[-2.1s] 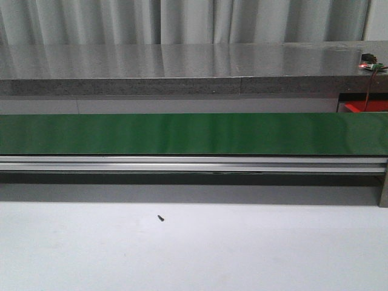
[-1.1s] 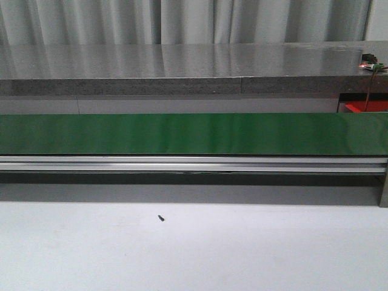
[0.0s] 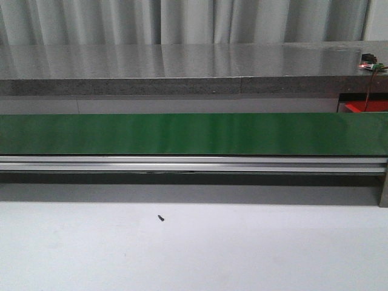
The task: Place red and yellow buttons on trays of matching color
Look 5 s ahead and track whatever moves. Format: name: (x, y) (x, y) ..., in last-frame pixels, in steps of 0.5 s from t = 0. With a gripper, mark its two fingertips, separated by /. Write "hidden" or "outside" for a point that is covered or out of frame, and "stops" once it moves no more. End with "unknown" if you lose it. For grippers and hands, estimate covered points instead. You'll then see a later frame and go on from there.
yellow mushroom push button: hidden hidden hidden hidden hidden (2, 125) (7, 116) (15, 115) (26, 115) (39, 115) (54, 115)

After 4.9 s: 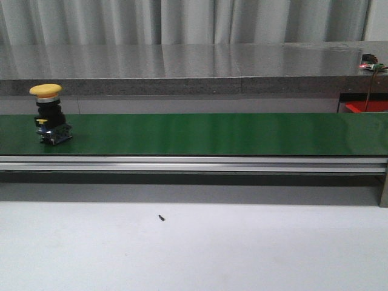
yellow mushroom push button: (51, 115) (65, 115) (78, 115) (92, 115) (107, 114) (122, 114) (137, 114) (152, 114) (166, 109) (192, 76) (285, 29)
red mushroom push button: hidden hidden hidden hidden (2, 115) (6, 114) (16, 113) (30, 113) (43, 113) (54, 113) (66, 113)
robot's right gripper: outside outside outside outside outside (277, 27)/(322, 24) (180, 47)/(217, 42) (154, 83)/(188, 78) (159, 103)/(179, 99) (175, 49)/(197, 48) (323, 1)/(347, 3)

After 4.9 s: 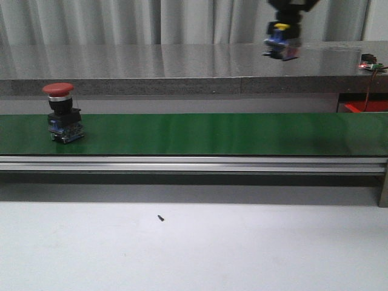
red mushroom push button: (64, 113) (78, 113) (90, 113) (104, 113) (119, 113) (136, 113) (152, 113) (170, 113) (184, 113) (197, 113) (210, 113)
robot's right gripper: (286, 4)/(309, 6) outside outside outside outside outside outside (314, 33)/(357, 36) (243, 67)/(277, 64) (225, 97)/(251, 91) (217, 117)/(241, 111)

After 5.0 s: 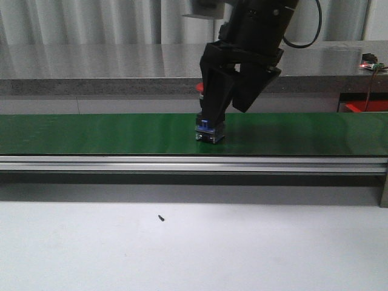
red mushroom push button: (210, 113) (222, 113) (250, 88) (325, 42) hidden hidden hidden hidden hidden hidden hidden
robot's right gripper: (217, 117)/(241, 111) (214, 114)/(237, 108) (222, 107)/(236, 104) (345, 35)/(361, 34) outside outside outside outside outside outside outside

